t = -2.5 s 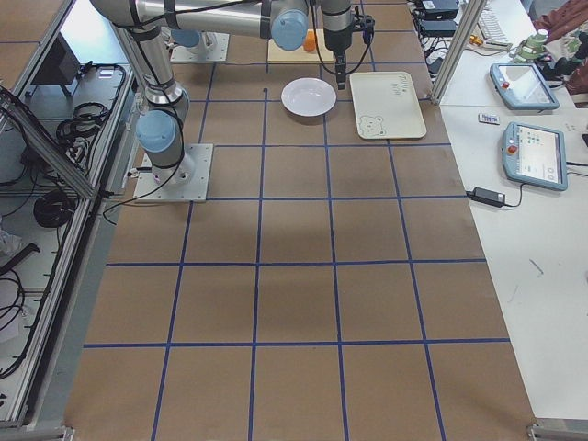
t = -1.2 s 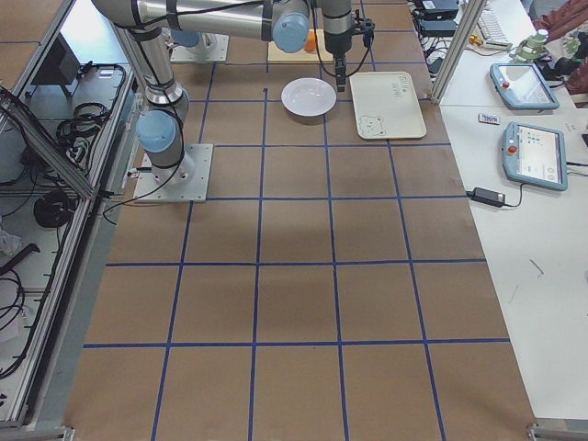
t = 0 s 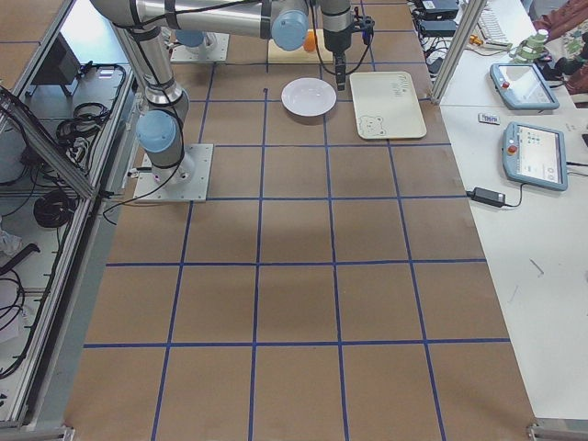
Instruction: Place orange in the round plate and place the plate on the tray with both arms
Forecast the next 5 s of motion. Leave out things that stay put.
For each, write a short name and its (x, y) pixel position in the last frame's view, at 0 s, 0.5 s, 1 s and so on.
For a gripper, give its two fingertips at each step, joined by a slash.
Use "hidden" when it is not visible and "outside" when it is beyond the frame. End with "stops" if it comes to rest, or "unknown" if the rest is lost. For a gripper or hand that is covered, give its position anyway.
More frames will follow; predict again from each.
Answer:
orange: (309, 40) (309, 40) (309, 40) (309, 40) (311, 48) (313, 58) (310, 74) (307, 91) stops
robot's left gripper: outside (309, 12)/(313, 24) (307, 26)/(311, 39) (310, 34)/(313, 45) (314, 37)/(317, 45) (312, 55)/(316, 63) (304, 84)/(309, 92) (310, 66)/(318, 79) (324, 3)/(332, 16) outside outside
robot's right gripper: (340, 71)/(341, 90) (340, 71)/(341, 90) (340, 71)/(341, 90) (339, 71)/(341, 90) (339, 72)/(341, 90) (339, 71)/(340, 90) (339, 71)/(340, 90) (338, 73)/(339, 92) (336, 74)/(338, 93) (335, 77)/(336, 96) (325, 89)/(326, 107)

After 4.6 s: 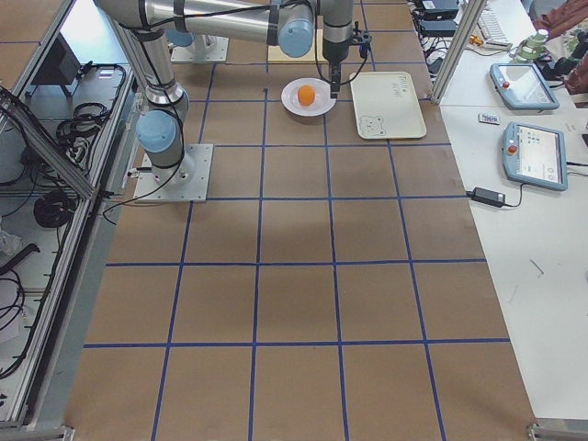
white round plate: (309, 96) (309, 96) (309, 96) (309, 96) (309, 96) (309, 96) (309, 96) (307, 96) (305, 95) (304, 90) (333, 90)
robot's right gripper: (332, 80)/(333, 98) (326, 90)/(326, 109) (331, 86)/(330, 107) (323, 89)/(322, 111) (324, 93)/(325, 115) (326, 99)/(326, 120) (318, 102)/(316, 122) (312, 103)/(311, 120) (305, 107)/(304, 114) (303, 103)/(302, 105) (325, 100)/(324, 102)

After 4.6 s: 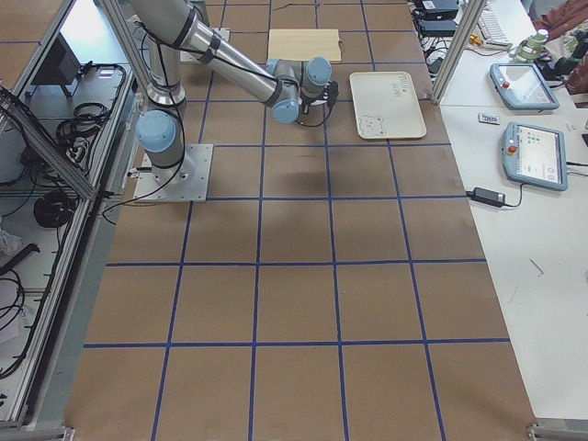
white round plate: (304, 89) (342, 90) (366, 92) (380, 96) (386, 98) stops
robot's right gripper: (305, 103)/(305, 104) (335, 100)/(334, 101) (376, 102)/(375, 104) (378, 107)/(377, 109) (387, 107)/(379, 122) (397, 113)/(394, 132) (382, 93)/(382, 110) (365, 69)/(364, 87) (354, 65)/(354, 82) (348, 62)/(347, 80) (349, 61)/(349, 79)

